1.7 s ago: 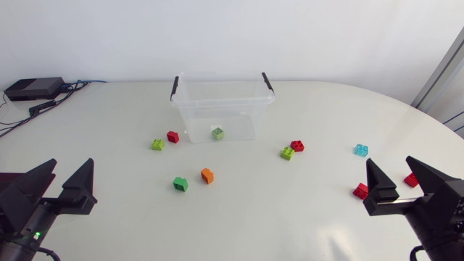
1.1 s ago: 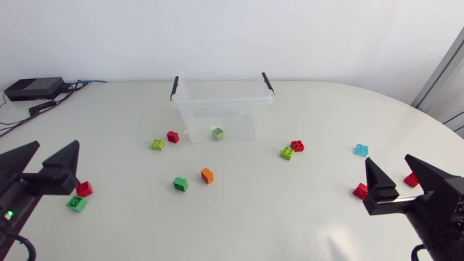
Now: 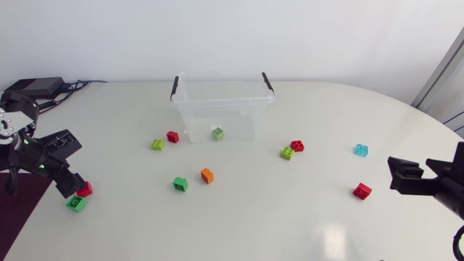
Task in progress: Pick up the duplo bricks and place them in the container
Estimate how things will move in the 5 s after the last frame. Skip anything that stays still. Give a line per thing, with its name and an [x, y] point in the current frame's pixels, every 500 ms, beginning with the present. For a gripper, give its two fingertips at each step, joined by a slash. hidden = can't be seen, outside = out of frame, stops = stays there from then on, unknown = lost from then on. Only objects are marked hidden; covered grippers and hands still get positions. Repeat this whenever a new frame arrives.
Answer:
red duplo brick: [84, 189] [87, 186] [90, 183] [121, 130] [173, 71] [198, 79] [215, 94] [204, 127] [195, 130] stops
red duplo brick: hidden hidden [413, 180] [413, 180] [413, 180] [413, 180] [413, 180] [412, 179] [404, 172] [376, 128] [330, 100]
lime duplo brick: [218, 133] [218, 133] [218, 133] [218, 133] [218, 133] [218, 133] [218, 133] [219, 128] [220, 123] stops
robot's left gripper: [71, 168]/[88, 189] [80, 181]/[91, 199] [87, 186]/[91, 194] [102, 140]/[107, 147] [172, 72]/[178, 78] [201, 63]/[207, 69] [209, 82]/[216, 87] [197, 81]/[218, 92] [169, 77]/[197, 87] [115, 96]/[144, 104] [115, 127]/[141, 136]
robot's right gripper: [382, 161]/[422, 165] [397, 158]/[437, 151] [418, 168]/[451, 174] [409, 174]/[435, 189] [401, 183]/[434, 203] [397, 174]/[427, 193] [390, 175]/[419, 192] [393, 175]/[420, 191] [396, 175]/[407, 181] [373, 134]/[385, 138] [312, 96]/[324, 96]

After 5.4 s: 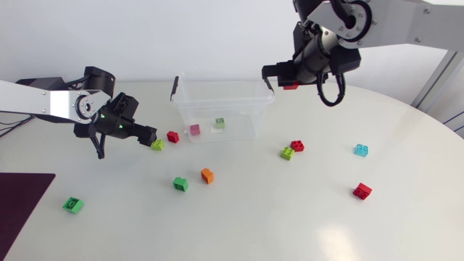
red duplo brick: [195, 130] [195, 130] [195, 130] [195, 130] [195, 130] [197, 129] [204, 125] stops
red duplo brick: [291, 83] [265, 80] [246, 99] [236, 120] stops
lime duplo brick: [157, 145] [157, 145] hidden [162, 102] hidden hidden [246, 133] stops
light blue duplo brick: [361, 150] [361, 150] [361, 150] [361, 150] [361, 150] [361, 150] [361, 150] [361, 150] [361, 150] [359, 135] [340, 113]
robot's left gripper: [135, 134]/[158, 142] [146, 139]/[167, 146] [152, 146]/[164, 148] [150, 126]/[159, 128] [176, 76]/[186, 78] [191, 78]/[205, 82] [154, 75]/[180, 81] [118, 105]/[142, 116] [126, 122]/[148, 133] [144, 138]/[164, 149] [159, 137]/[178, 146]
robot's right gripper: [282, 88]/[294, 87] [257, 82]/[267, 81] [237, 81]/[262, 77] [278, 59]/[314, 56] [320, 110]/[351, 108] [350, 133]/[381, 136] [350, 138]/[378, 143] [345, 142]/[371, 148] [351, 149]/[368, 154] [352, 144]/[362, 146] [337, 110]/[347, 112]

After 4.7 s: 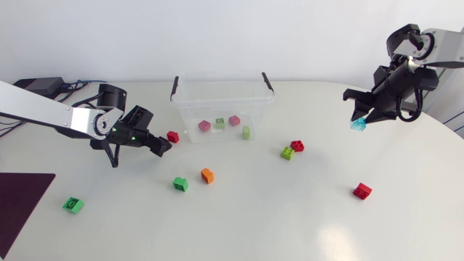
red duplo brick: [204, 125] [204, 125] [204, 125] [204, 125] [204, 125] [204, 125] [209, 121] stops
light blue duplo brick: [358, 124] [328, 106] [296, 89] [258, 83] [235, 108] [211, 133] [214, 134] stops
red duplo brick: [173, 137] [172, 136] [169, 133] [162, 118] [174, 100] [186, 83] [193, 116] [198, 136] stops
red duplo brick: [297, 146] [297, 146] [297, 146] [297, 146] [297, 146] [297, 146] [297, 146] [297, 146] [297, 146] [299, 148] [296, 132]
robot's left gripper: [154, 139]/[173, 149] [164, 138]/[182, 147] [171, 138]/[178, 141] [156, 119]/[164, 123] [164, 106]/[172, 110] [183, 88]/[191, 92] [191, 80]/[205, 86] [168, 69]/[194, 81] [148, 142]/[172, 158] [160, 174]/[181, 192] [167, 180]/[187, 194]
robot's right gripper: [350, 124]/[360, 126] [326, 105]/[337, 106] [287, 87]/[297, 87] [252, 80]/[261, 80] [240, 85]/[257, 83] [263, 88]/[292, 84] [296, 126]/[324, 121] [293, 141]/[317, 137] [290, 146]/[312, 142] [291, 150]/[301, 148] [298, 131]/[307, 128]

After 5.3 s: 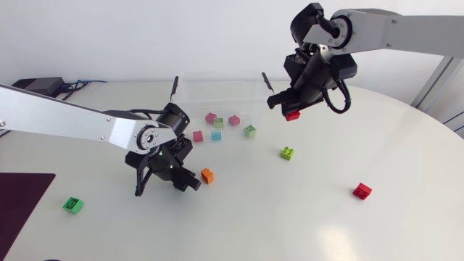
red duplo brick: [291, 115] [268, 84] [260, 100] [252, 115] [249, 121] stops
green duplo brick: [180, 184] [173, 173] [181, 134] [189, 95] [193, 92] [195, 111] [196, 123] [196, 123] [196, 123] hidden hidden
lime duplo brick: [287, 153] [287, 153] [287, 153] [287, 153] hidden hidden [287, 153] [284, 148] [276, 112] [261, 81] hidden
orange duplo brick: [207, 175] [207, 175] [207, 175] [207, 175] [207, 175] [207, 175] [207, 175] [207, 175] [208, 175] [205, 164] [201, 130]
robot's left gripper: [176, 182]/[187, 189] [168, 172]/[177, 177] [164, 141]/[173, 146] [182, 82]/[193, 86] [195, 75]/[208, 79] [184, 75]/[209, 87] [177, 133]/[193, 157] [188, 158]/[199, 182] [199, 164]/[210, 186] [203, 175]/[207, 182] [191, 136]/[197, 143]
robot's right gripper: [284, 117]/[294, 114] [259, 86]/[269, 84] [243, 88]/[254, 85] [248, 91]/[276, 84] [274, 143]/[298, 131] [281, 164]/[298, 150] [281, 160]/[293, 147] [285, 161]/[289, 156] [277, 128]/[283, 122] [252, 86]/[260, 82] [242, 85]/[259, 78]

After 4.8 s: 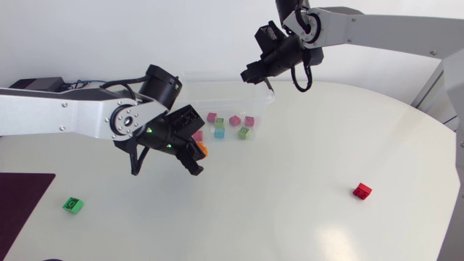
orange duplo brick: [201, 149] [202, 100] hidden hidden [204, 125] stops
red duplo brick: [362, 191] [362, 191] [362, 191] [362, 191] [362, 191] [363, 183] [351, 145] [324, 107] [290, 85] [263, 82] [254, 99]
green duplo brick: [73, 205] [73, 205] [73, 205] [73, 205] [73, 205] [73, 205] [73, 205] [73, 205] [73, 205] [89, 187] [130, 140]
robot's left gripper: [198, 151]/[203, 159] [194, 96]/[203, 102] [203, 81]/[212, 85] [195, 84]/[217, 93] [157, 81]/[183, 97] [98, 133]/[123, 153] [63, 171]/[90, 188] [59, 202]/[84, 214] [66, 198]/[85, 206] [82, 190]/[91, 195] [122, 124]/[131, 129]
robot's right gripper: [246, 83]/[255, 80] [247, 91]/[269, 82] [307, 136]/[330, 124] [354, 183]/[372, 166] [357, 208]/[368, 189] [356, 202]/[359, 196] [347, 157]/[351, 152] [318, 117]/[323, 112] [284, 91]/[289, 87] [250, 81]/[255, 78] [240, 94]/[257, 83]

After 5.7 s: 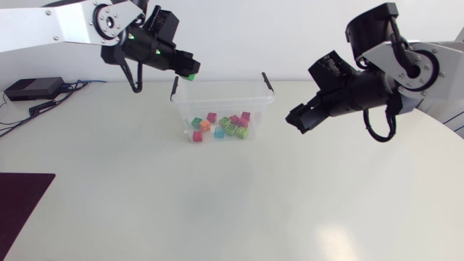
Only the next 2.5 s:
green duplo brick: [188, 75] [210, 130] [208, 133] stops
robot's left gripper: [189, 71]/[198, 74] [200, 82]/[221, 90] [139, 71]/[168, 79] [89, 101]/[123, 110] [62, 131]/[101, 141] [53, 149]/[96, 157]
robot's right gripper: [284, 125]/[308, 109] [311, 144]/[337, 125] [335, 149]/[367, 130] [353, 163]/[389, 146] [358, 173]/[397, 157] [360, 169]/[401, 159]

